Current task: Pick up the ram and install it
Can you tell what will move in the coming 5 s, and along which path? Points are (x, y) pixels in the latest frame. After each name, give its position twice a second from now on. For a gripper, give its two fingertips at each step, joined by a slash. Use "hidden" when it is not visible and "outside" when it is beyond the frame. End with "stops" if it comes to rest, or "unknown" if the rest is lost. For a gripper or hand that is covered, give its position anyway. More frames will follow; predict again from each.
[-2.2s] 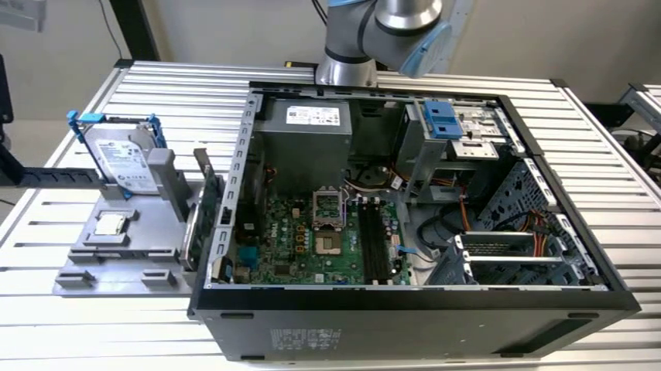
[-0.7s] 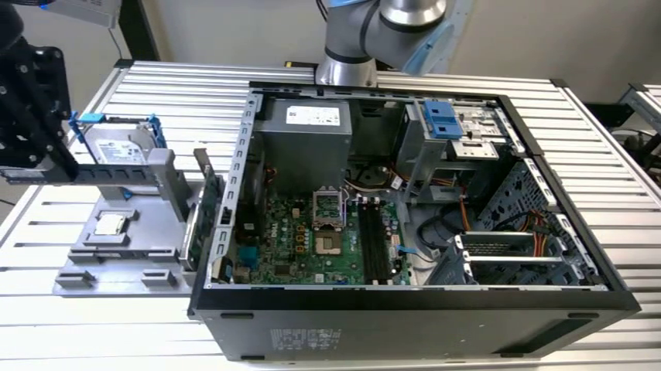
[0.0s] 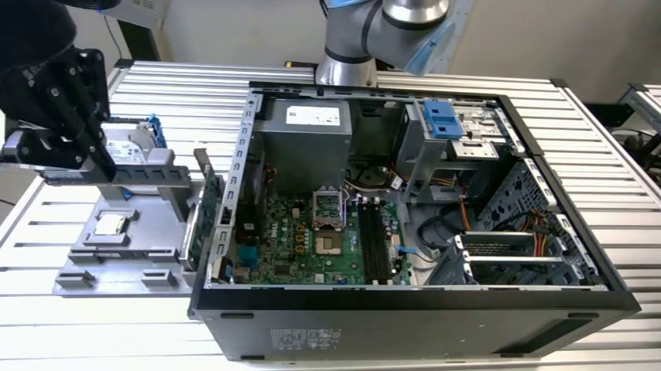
blue RAM stick: (117, 176) (142, 176) (169, 177) (195, 178) (220, 178) (245, 179) (269, 179) (294, 179) (318, 179) (337, 179) (366, 180)
gripper: (108, 176)/(108, 176) (135, 176)/(135, 176) (160, 177)/(160, 177) (186, 177)/(186, 177) (211, 178)/(211, 178) (236, 178)/(236, 178) (260, 179)/(260, 179) (284, 179)/(284, 179) (308, 180)/(308, 180) (331, 181)/(331, 181) (354, 181)/(354, 181)

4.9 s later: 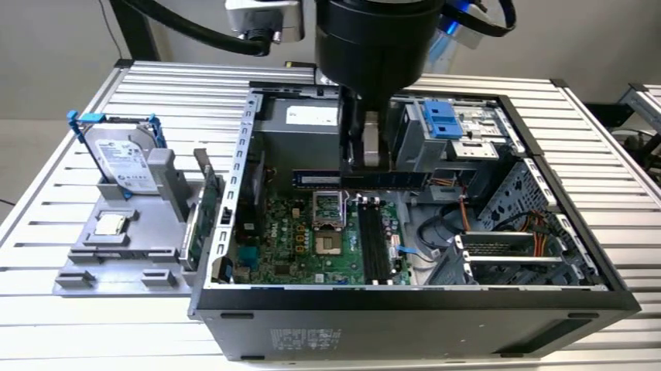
blue RAM stick: (362, 180) (385, 180) (404, 181) (409, 176) (406, 166) (404, 156) (401, 146) (399, 139) stops
gripper: (349, 181)/(349, 181) (372, 182)/(372, 182) (394, 183)/(394, 183) (399, 183)/(399, 183) (397, 175)/(397, 175) (393, 160)/(393, 160) (390, 148)/(390, 148) (388, 139)/(388, 139) stops

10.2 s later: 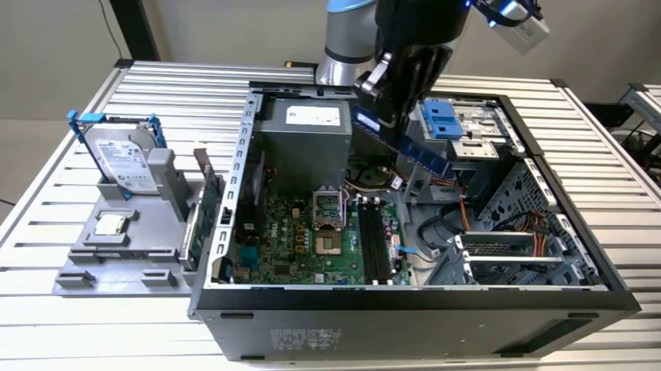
blue RAM stick: (401, 141) (400, 143) (400, 144) (399, 145) (399, 145) (397, 146) (396, 147) (395, 147) (394, 148) (393, 149) (394, 154)

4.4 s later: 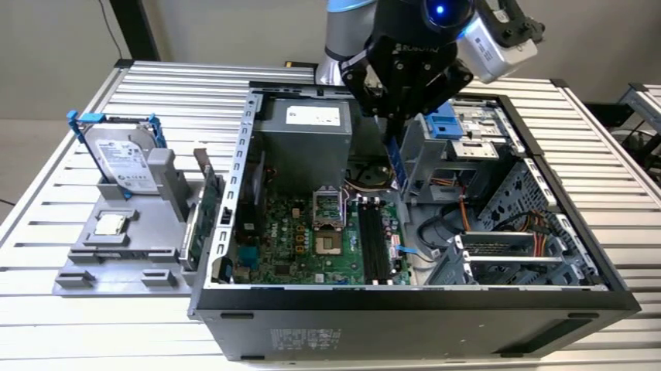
blue RAM stick: (393, 148) (394, 153) (395, 158) (396, 163) (397, 168) (399, 172) (400, 178) (402, 183) (401, 189) (398, 194) (395, 200)
gripper: (388, 140)/(388, 140) (390, 144)/(390, 144) (391, 150)/(391, 150) (391, 155)/(391, 155) (393, 159)/(393, 159) (397, 163)/(397, 163) (401, 168)/(401, 168) (399, 173)/(399, 173) (398, 179)/(398, 179) (395, 183)/(395, 183) (393, 188)/(393, 188)

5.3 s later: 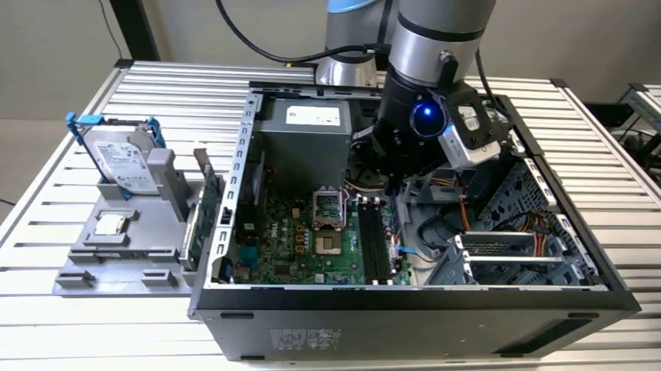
blue RAM stick: (393, 202) (392, 207) (391, 212) (390, 216) (390, 221) (390, 225) (390, 228) (389, 231) (389, 233) stops
gripper: (390, 191)/(390, 191) (387, 196)/(387, 196) (387, 204)/(387, 204) (387, 208)/(387, 208) (389, 212)/(389, 212) (388, 216)/(388, 216) (387, 218)/(387, 218) (386, 221)/(386, 221) (387, 223)/(387, 223) stops

